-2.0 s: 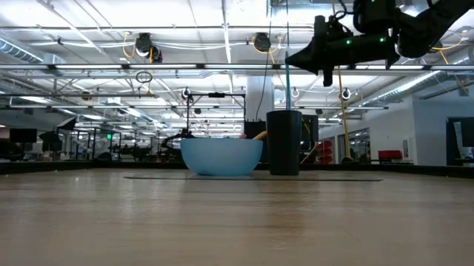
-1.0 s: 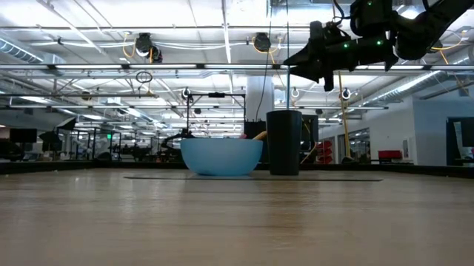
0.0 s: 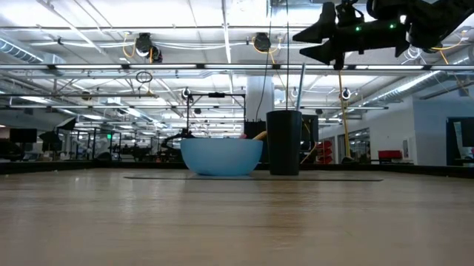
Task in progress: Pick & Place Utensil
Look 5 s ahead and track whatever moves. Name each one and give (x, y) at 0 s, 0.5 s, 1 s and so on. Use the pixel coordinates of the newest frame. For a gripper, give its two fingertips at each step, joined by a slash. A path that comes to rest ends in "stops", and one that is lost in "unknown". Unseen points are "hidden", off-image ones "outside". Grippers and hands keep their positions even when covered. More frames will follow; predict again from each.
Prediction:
light blue straw: (296, 117) (289, 118) stops
robot's left gripper: outside outside outside outside outside outside outside (140, 9)/outside (126, 20)/(123, 8) (113, 23)/(107, 10) (109, 31)/(102, 19)
robot's right gripper: (296, 38)/(302, 51) (297, 15)/(303, 28) outside/(305, 9) outside outside outside outside outside outside outside outside

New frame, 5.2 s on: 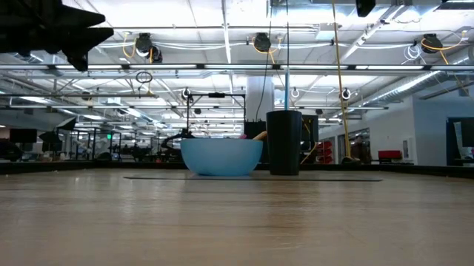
robot's left gripper: (112, 29)/(104, 17) (110, 22)/(100, 11) (112, 25)/(101, 14) (112, 25)/(101, 14) (109, 22)/(97, 10) (109, 26)/(97, 15) (110, 35)/(98, 24) (110, 42)/(98, 32) (108, 60)/(96, 50) stops
robot's right gripper: outside outside outside outside (380, 5)/(360, 32) (381, 34)/(364, 58) (380, 54)/(365, 76) (380, 59)/(365, 81) (380, 53)/(364, 75) (380, 45)/(364, 68) (380, 44)/(364, 67)

